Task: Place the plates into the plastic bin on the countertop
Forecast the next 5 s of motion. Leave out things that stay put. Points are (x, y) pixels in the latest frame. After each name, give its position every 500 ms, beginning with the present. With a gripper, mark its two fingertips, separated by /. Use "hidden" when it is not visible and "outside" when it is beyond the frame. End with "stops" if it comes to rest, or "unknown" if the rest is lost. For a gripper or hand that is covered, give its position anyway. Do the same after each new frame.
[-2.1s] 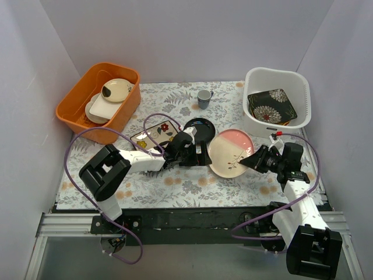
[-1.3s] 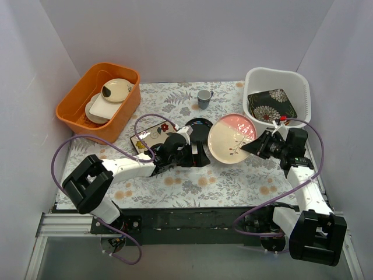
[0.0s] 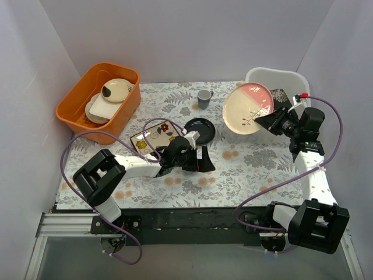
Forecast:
pink and cream plate: (248, 108) (257, 101) (266, 96) (274, 99) (273, 100) (272, 99) (271, 98) (270, 99) (270, 101) (268, 104) (269, 104)
robot's right gripper: (257, 118)/(258, 119) (263, 111)/(264, 111) (271, 106)/(272, 107) (279, 109)/(279, 110) (278, 109)/(279, 110) (280, 106)/(280, 107) (276, 103)/(277, 105) (275, 103)/(276, 106) (272, 102)/(277, 112) (268, 107)/(276, 119) (272, 108)/(284, 119)

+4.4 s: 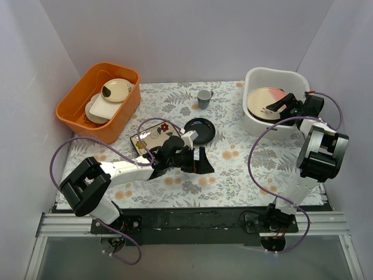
robot's left gripper: (200, 168)/(214, 170) (201, 169)/(215, 171) (205, 167)/(219, 170) (199, 164)/(215, 166) (192, 164)/(209, 164) (193, 158)/(211, 159) (189, 157)/(208, 158) (183, 159)/(202, 159) stops
robot's right gripper: (268, 107)/(276, 119) (272, 108)/(283, 119) (275, 107)/(290, 117) (252, 107)/(270, 112) (232, 118)/(249, 120) (217, 133)/(232, 133) (213, 141)/(225, 141) (209, 134)/(220, 135) (209, 133)/(217, 134) (211, 134)/(213, 134) (210, 132)/(210, 132)

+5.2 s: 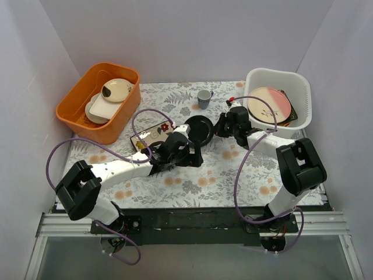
black round plate: (198, 131) (202, 129) (203, 130) (207, 129) (214, 129) (210, 123) (215, 109) (228, 104) (240, 101) (249, 96) (260, 94)
robot's left gripper: (183, 159)/(202, 160) (181, 160)/(200, 161) (179, 159)/(198, 158) (185, 159)/(203, 159) (191, 160)/(209, 162) (179, 161)/(197, 161) (177, 165)/(195, 163) (187, 163)/(205, 164) stops
robot's right gripper: (212, 130)/(212, 130) (218, 127)/(218, 127) (217, 129)/(217, 129) (223, 128)/(223, 128) (231, 129)/(231, 129) (225, 121)/(225, 121) (229, 106)/(229, 106) (246, 105)/(246, 105) (257, 103)/(257, 103) (264, 100)/(264, 100) (275, 98)/(275, 98)

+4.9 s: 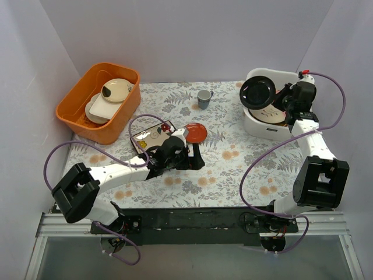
black round plate: (258, 93) (266, 96) (267, 98) (264, 103) (264, 106) stops
robot's left gripper: (186, 163)/(204, 163) (191, 163)/(209, 165) (192, 164)/(210, 165) (191, 164)/(208, 164) (191, 164)/(208, 164) (193, 164)/(210, 166) (188, 164)/(206, 164) (178, 162)/(196, 160) (168, 155)/(185, 151) (159, 150)/(175, 145) (155, 154)/(171, 149)
robot's right gripper: (273, 97)/(273, 97) (281, 101)/(281, 101) (280, 105)/(280, 105) (278, 108)/(278, 108) (272, 109)/(280, 114) (267, 100)/(282, 107) (235, 104)/(250, 106) (207, 121)/(221, 120) (203, 132)/(217, 132) (202, 137)/(213, 138) (198, 134)/(204, 135)

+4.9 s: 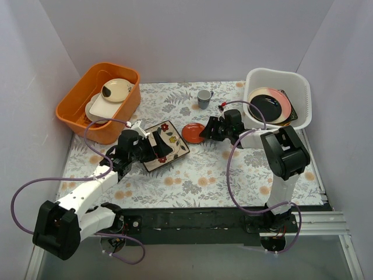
small red plate: (194, 133) (188, 133) (190, 134) (199, 137) (202, 133) (205, 128) (215, 123) (234, 116) (248, 112) (255, 106) (263, 104)
robot's left gripper: (156, 154)/(172, 149) (153, 154)/(170, 149) (154, 156)/(170, 151) (158, 157)/(174, 152) (158, 156)/(173, 151) (155, 158)/(171, 153) (160, 158)/(175, 152) (167, 156)/(182, 152) (167, 158)/(181, 153) (166, 161)/(181, 157) (174, 162)/(189, 159)
robot's right gripper: (200, 135)/(207, 136) (198, 135)/(199, 135) (202, 135)/(202, 135) (211, 136)/(211, 136) (214, 134)/(214, 134) (215, 129)/(215, 129) (228, 123)/(228, 123) (248, 118)/(248, 118) (259, 115)/(259, 115) (265, 109)/(265, 109) (275, 110)/(275, 110)

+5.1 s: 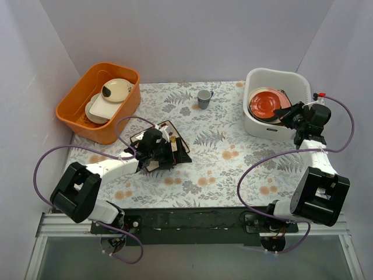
robot's left gripper: (176, 163)/(191, 160) (176, 163)/(191, 160) (175, 164)/(190, 161) (174, 164)/(190, 161) (175, 164)/(191, 162) (172, 162)/(188, 159) (168, 159)/(184, 156) (169, 159)/(187, 155) (170, 158)/(187, 155) (160, 157)/(178, 153) (156, 159)/(175, 154)
robot's right gripper: (276, 111)/(276, 111) (276, 113)/(276, 113) (279, 114)/(279, 114) (279, 113)/(279, 113) (267, 109)/(272, 113) (267, 101)/(279, 107) (241, 107)/(253, 111) (224, 112)/(237, 112) (198, 128)/(210, 126) (185, 143)/(195, 142) (181, 147)/(186, 147)

